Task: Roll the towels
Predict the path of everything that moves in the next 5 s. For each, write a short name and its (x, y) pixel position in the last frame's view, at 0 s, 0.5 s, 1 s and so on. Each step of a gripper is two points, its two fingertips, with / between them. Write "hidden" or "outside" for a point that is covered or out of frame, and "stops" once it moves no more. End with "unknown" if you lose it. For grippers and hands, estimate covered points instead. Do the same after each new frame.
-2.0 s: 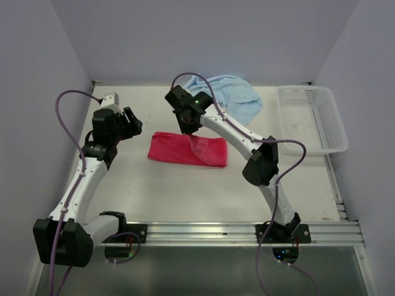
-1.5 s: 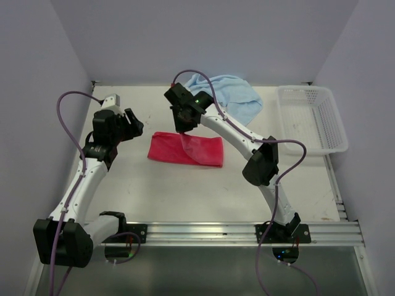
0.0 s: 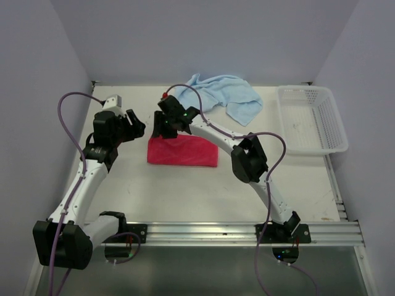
robot's left gripper: (132, 128)/(144, 125) (131, 128)/(144, 125) (140, 131)/(152, 128) (150, 127)/(159, 125) (155, 133)/(162, 133) (156, 134)/(161, 134) (158, 135)/(158, 135) (155, 134)/(155, 134) (154, 131)/(154, 131) (153, 130)/(153, 130) (147, 130)/(154, 131)
robot's right gripper: (153, 137)/(162, 138) (166, 138)/(174, 139) (210, 150)/(210, 150) (211, 159)/(211, 159) stops

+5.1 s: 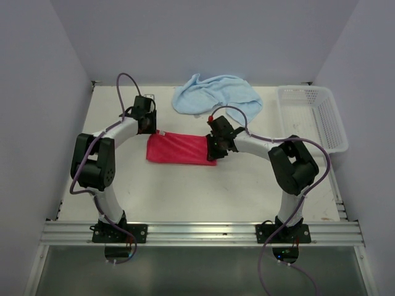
robot's left gripper: (146, 131)/(153, 131) (143, 127)/(154, 127) (143, 132)/(155, 133) (145, 135)/(151, 134) (159, 151)/(159, 151) (155, 157)/(155, 157) (152, 161)/(152, 161) (149, 154)/(152, 153) (172, 101)/(177, 101) (206, 127)/(213, 129) (209, 132)/(217, 134)
robot's right gripper: (208, 159)/(210, 159) (207, 150)/(212, 150) (209, 145)/(210, 145) (209, 140)/(209, 140) (210, 144)/(210, 144) (210, 142)/(210, 142) (210, 141)/(210, 141) (208, 138)/(210, 139) (217, 149)/(224, 150) (214, 154)/(220, 158) (210, 156)/(214, 159)

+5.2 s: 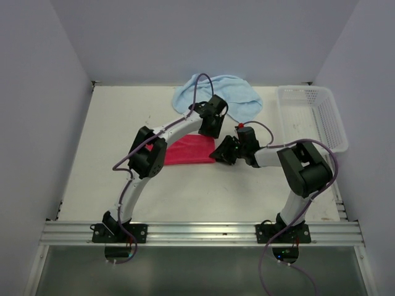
red towel: (180, 149) (180, 149) (180, 149) (182, 151) (185, 159) (189, 163) (188, 164) stops
robot's left gripper: (208, 136)/(216, 138) (209, 137)/(216, 139) (209, 138)/(212, 138) (212, 140)/(213, 140) (216, 143)/(217, 143) (219, 142)/(220, 142) (216, 144)/(217, 144) (212, 140)/(213, 140) (211, 140)/(211, 140) (209, 141)/(210, 141) (207, 142)/(208, 142)
robot's right gripper: (210, 156)/(214, 159) (208, 156)/(212, 159) (210, 159)/(212, 160) (212, 163)/(212, 163) (223, 165)/(223, 165) (226, 167)/(227, 166) (225, 168)/(226, 168) (219, 169)/(226, 167) (226, 153)/(231, 153) (222, 156)/(227, 157) (218, 157)/(224, 158)

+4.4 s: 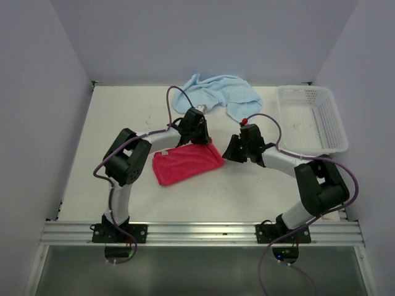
red towel: (187, 163) (185, 163) (185, 163) (184, 163) (182, 164) stops
robot's left gripper: (209, 141)/(210, 141) (208, 141)/(208, 141) (207, 142)/(207, 142) (206, 142)/(207, 142) (205, 141)/(206, 141) (195, 142)/(200, 142) (197, 131)/(205, 129) (203, 143)/(210, 142) (202, 149)/(208, 148) (202, 148)/(208, 147) (203, 148)/(204, 148)
robot's right gripper: (223, 156)/(227, 158) (218, 157)/(224, 158) (216, 158)/(221, 160) (214, 162)/(219, 164) (212, 164)/(215, 164) stops

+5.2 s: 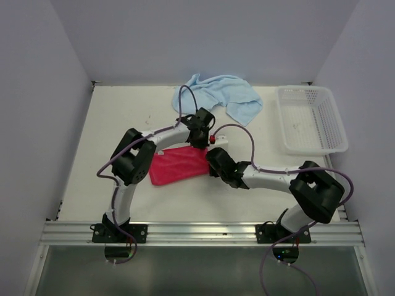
robot's left gripper: (204, 148)/(204, 148) (205, 148)/(205, 148) (205, 150)/(205, 150) (204, 150)/(204, 150) (203, 150)/(203, 150) (202, 151)/(203, 150) (196, 145)/(200, 144) (196, 143)/(200, 141) (199, 145)/(203, 144) (198, 149)/(203, 148) (197, 151)/(198, 151)
robot's right gripper: (211, 166)/(216, 165) (215, 158)/(223, 159) (215, 165)/(221, 168) (211, 163)/(216, 167) (209, 167)/(213, 169) (211, 167)/(211, 167) (211, 168)/(211, 168) (210, 167)/(210, 167) (209, 168)/(209, 168) stops

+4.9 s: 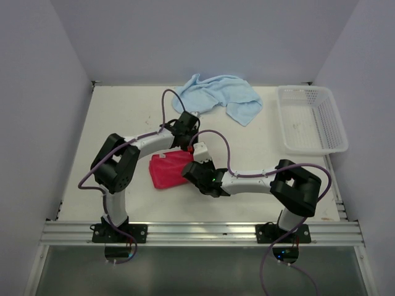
robot's left gripper: (197, 150)/(198, 150) (198, 151)/(198, 151) (198, 151)/(198, 151) (198, 151)/(198, 151) (197, 150)/(197, 150) (193, 146)/(193, 146) (191, 146)/(191, 146) (180, 143)/(185, 142) (188, 148)/(188, 148) (194, 155)/(194, 155) (193, 154)/(193, 154)
robot's right gripper: (207, 167)/(207, 167) (206, 166)/(213, 164) (210, 164)/(219, 166) (206, 169)/(208, 170) (208, 167)/(208, 167) (203, 169)/(203, 169) (198, 172)/(199, 172) (197, 173)/(198, 173) (198, 173)/(199, 173) (199, 172)/(199, 172) (198, 172)/(205, 169)

